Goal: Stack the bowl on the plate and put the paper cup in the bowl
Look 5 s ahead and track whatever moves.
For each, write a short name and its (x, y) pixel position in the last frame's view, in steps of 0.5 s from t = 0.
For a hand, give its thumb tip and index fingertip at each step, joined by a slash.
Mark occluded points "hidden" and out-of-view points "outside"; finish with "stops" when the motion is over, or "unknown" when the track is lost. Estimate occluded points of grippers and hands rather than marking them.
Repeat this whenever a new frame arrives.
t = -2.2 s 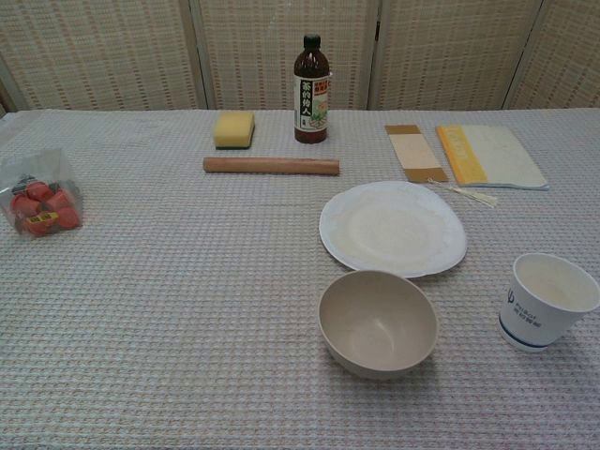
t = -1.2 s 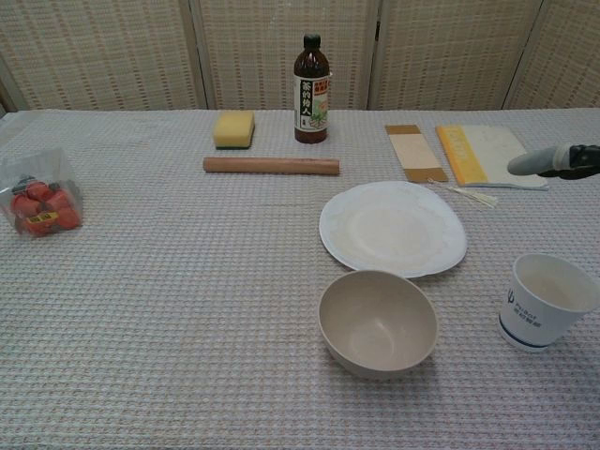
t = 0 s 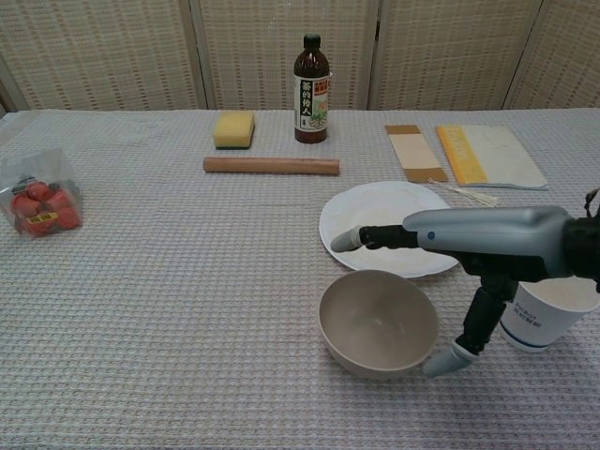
beige bowl: (378, 324) (378, 324) (378, 324) (374, 321) (363, 298) (390, 226) (416, 192) (415, 203) (407, 215) (406, 219) (405, 219)
five-fingered robot hand: (424, 371)/(331, 247) (406, 373)/(322, 253) (399, 377)/(318, 262) (385, 374)/(312, 266) (364, 340)/(305, 241) (383, 255)/(342, 167) (406, 211)/(377, 138) (404, 217)/(378, 152) (401, 226)/(370, 158) (430, 217)/(382, 137) (512, 230)/(428, 134)

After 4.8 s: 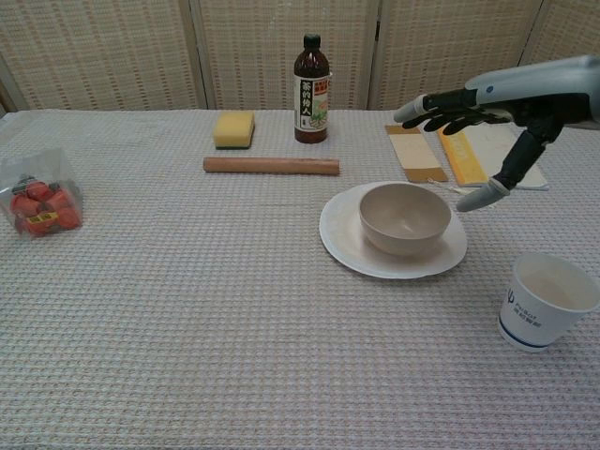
white paper cup: (547, 301) (547, 301) (547, 301) (547, 301) (547, 301) (545, 299) (517, 245) (455, 182) (415, 175) (409, 193) (410, 202)
five-fingered robot hand: (457, 207)/(395, 117) (586, 264)/(473, 161) (598, 322)/(502, 215) (598, 336)/(493, 237) (598, 333)/(498, 257) (572, 318)/(505, 275) (540, 259)/(484, 219) (470, 191)/(435, 147) (424, 182)/(400, 139) (416, 200)/(393, 160) (417, 210)/(393, 171)

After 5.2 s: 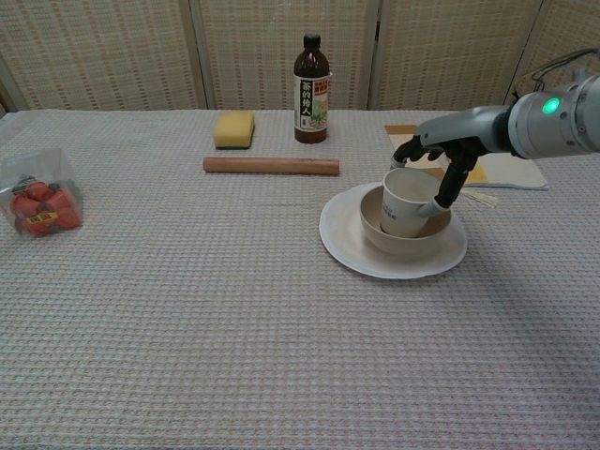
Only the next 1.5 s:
five-fingered robot hand: (418, 213)/(394, 173) (447, 205)/(401, 141) (512, 183)/(447, 99) outside

